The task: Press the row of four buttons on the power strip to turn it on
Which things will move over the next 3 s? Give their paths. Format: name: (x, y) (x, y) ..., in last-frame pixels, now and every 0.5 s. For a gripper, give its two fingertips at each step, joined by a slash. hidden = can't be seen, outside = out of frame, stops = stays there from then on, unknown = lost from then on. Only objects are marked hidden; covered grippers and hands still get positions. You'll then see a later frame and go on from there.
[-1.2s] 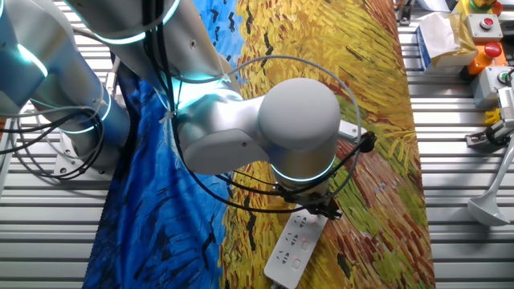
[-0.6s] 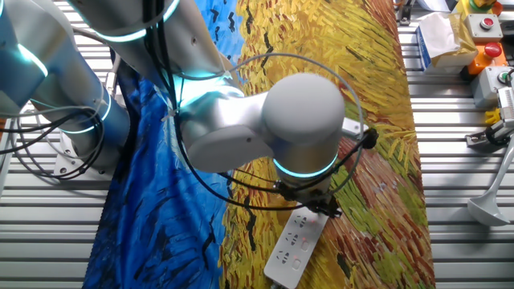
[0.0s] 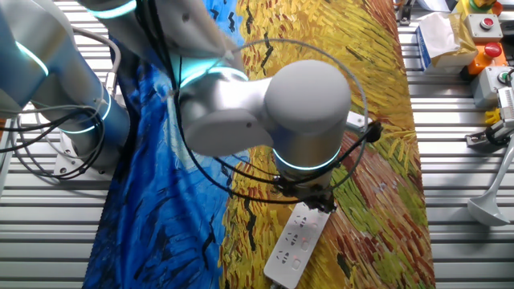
gripper: (287, 192)/(319, 207) (284, 192)/(317, 208) (289, 189)/(320, 205) (312, 153)/(341, 170) (317, 155)/(340, 167) (317, 141)/(341, 149) (324, 115)/(346, 123)

